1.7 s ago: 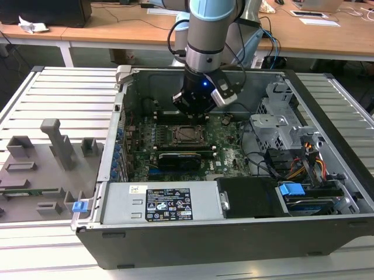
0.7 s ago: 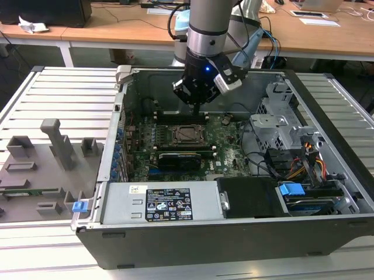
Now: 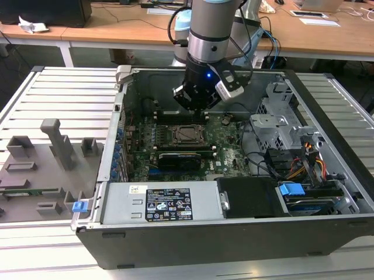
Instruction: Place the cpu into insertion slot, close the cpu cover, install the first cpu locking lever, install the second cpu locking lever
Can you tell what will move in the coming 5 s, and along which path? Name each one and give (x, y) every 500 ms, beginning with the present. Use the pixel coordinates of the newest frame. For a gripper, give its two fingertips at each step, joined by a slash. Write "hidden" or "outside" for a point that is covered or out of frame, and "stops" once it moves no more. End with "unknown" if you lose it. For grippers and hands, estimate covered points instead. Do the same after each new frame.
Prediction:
metal cpu locking lever: (198, 137) (198, 137) (198, 137) (198, 137) (197, 138) (195, 138) (193, 139) (192, 140) (190, 141) stops
gripper: (196, 121)/(195, 121) (196, 126)/(196, 126) (196, 129)/(196, 129) (197, 133)/(197, 133) (196, 136)/(196, 136) (192, 137)/(191, 137) (188, 139)/(187, 139) (184, 141)/(184, 141) (182, 142)/(182, 142) (180, 141)/(180, 141) (178, 142)/(178, 142)

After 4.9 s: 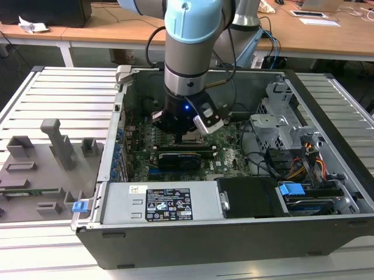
gripper: (179, 142)/(179, 142) (176, 142)/(176, 142) (176, 142)/(175, 142) (175, 142)/(175, 142) (175, 142)/(175, 142) (175, 142)/(175, 142) (176, 143)/(175, 143) (175, 144)/(175, 144) (173, 145)/(173, 145) (172, 145)/(172, 145) (170, 144)/(170, 144)

